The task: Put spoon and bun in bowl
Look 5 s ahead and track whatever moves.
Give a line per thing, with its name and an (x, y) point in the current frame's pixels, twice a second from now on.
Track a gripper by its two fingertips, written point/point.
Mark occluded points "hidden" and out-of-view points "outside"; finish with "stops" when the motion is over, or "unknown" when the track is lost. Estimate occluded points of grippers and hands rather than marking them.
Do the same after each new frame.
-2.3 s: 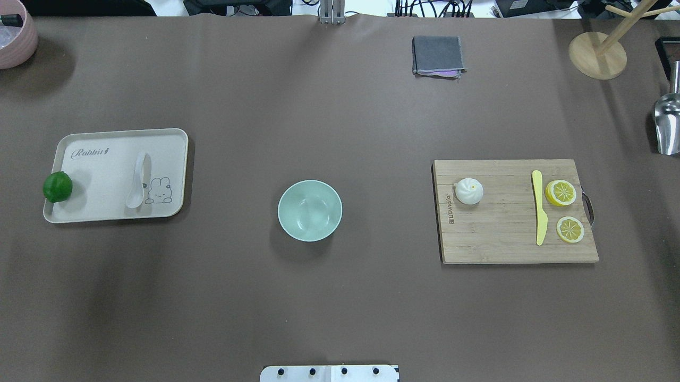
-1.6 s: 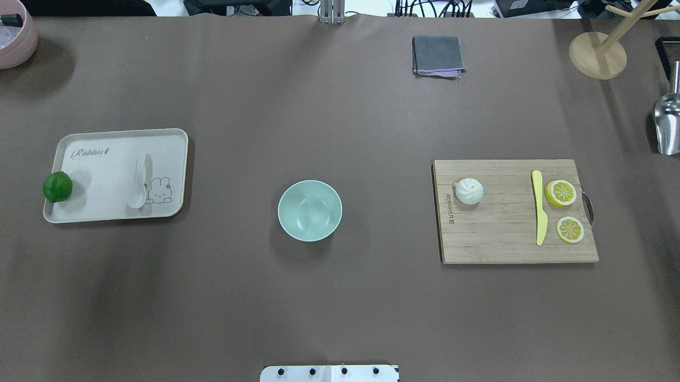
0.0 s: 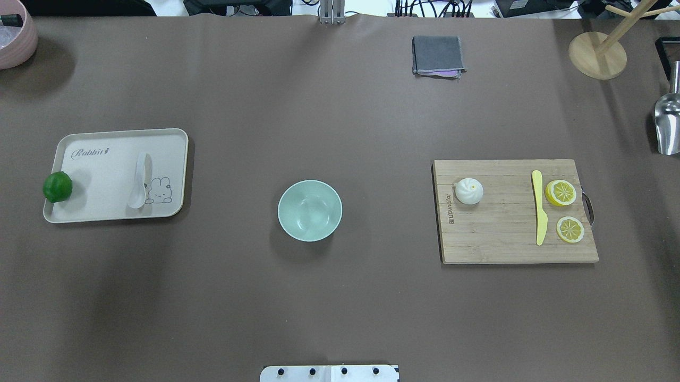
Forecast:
robot's left gripper: outside outside outside outside outside outside outside outside outside/(20, 126) (70, 140)/(109, 138) (106, 156)/(136, 154)
robot's right gripper: outside outside outside outside outside outside outside (678, 140)/outside (597, 132)/(631, 133) (537, 137)/(571, 141) (498, 141)/(533, 146)

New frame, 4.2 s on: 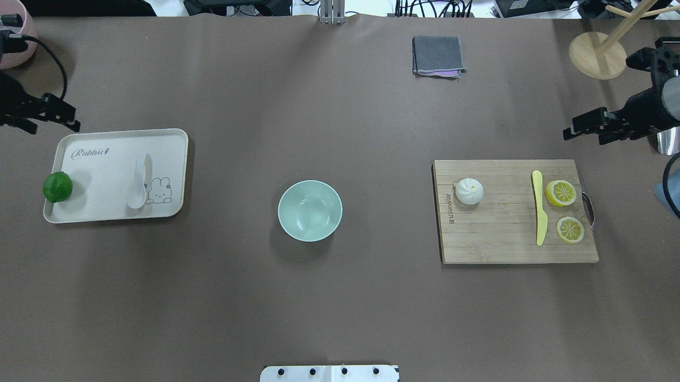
white ceramic spoon: (139, 183) (139, 183) (139, 183) (139, 183) (139, 183) (165, 178) (244, 175) (293, 182) (310, 198) stops
white steamed bun: (469, 191) (469, 191) (469, 191) (469, 191) (469, 191) (469, 191) (469, 191) (469, 191) (469, 191) (469, 191) (448, 189)
robot's left gripper: (34, 130)/(75, 129) (93, 148)/(127, 146) (114, 164)/(141, 163) (125, 175)/(148, 174) (136, 177)/(143, 176) (159, 165)/(165, 165) (252, 153)/(259, 151) (307, 177)/(314, 175) (298, 179)/(324, 174) (290, 174)/(330, 166) (288, 165)/(327, 156)
robot's right gripper: (565, 135)/(599, 139) (514, 137)/(549, 142) (490, 144)/(524, 149) (485, 148)/(520, 152) (484, 148)/(518, 153) (475, 147)/(510, 152) (457, 157)/(492, 162) (450, 172)/(485, 175) (447, 181)/(481, 184) (457, 188)/(487, 191) (458, 192)/(470, 193)

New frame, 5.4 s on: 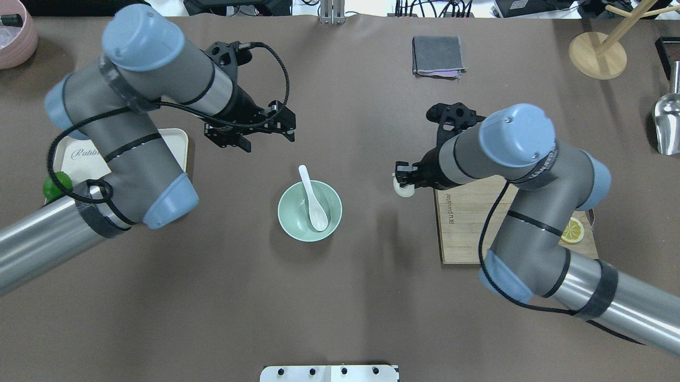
white steamed bun: (405, 184) (369, 199) (333, 214) (303, 226) stops
robot's left gripper: (253, 147)/(292, 137) (178, 123)/(215, 118) (170, 120)/(207, 116) (144, 115)/(181, 112) (82, 115)/(117, 119) (39, 136)/(73, 141) outside outside outside outside outside
robot's right gripper: (403, 184)/(413, 185) (324, 203)/(330, 205) (299, 197)/(328, 204) (358, 177)/(399, 189) (480, 136)/(522, 142) (564, 125)/(606, 128) (640, 136)/outside outside outside outside outside

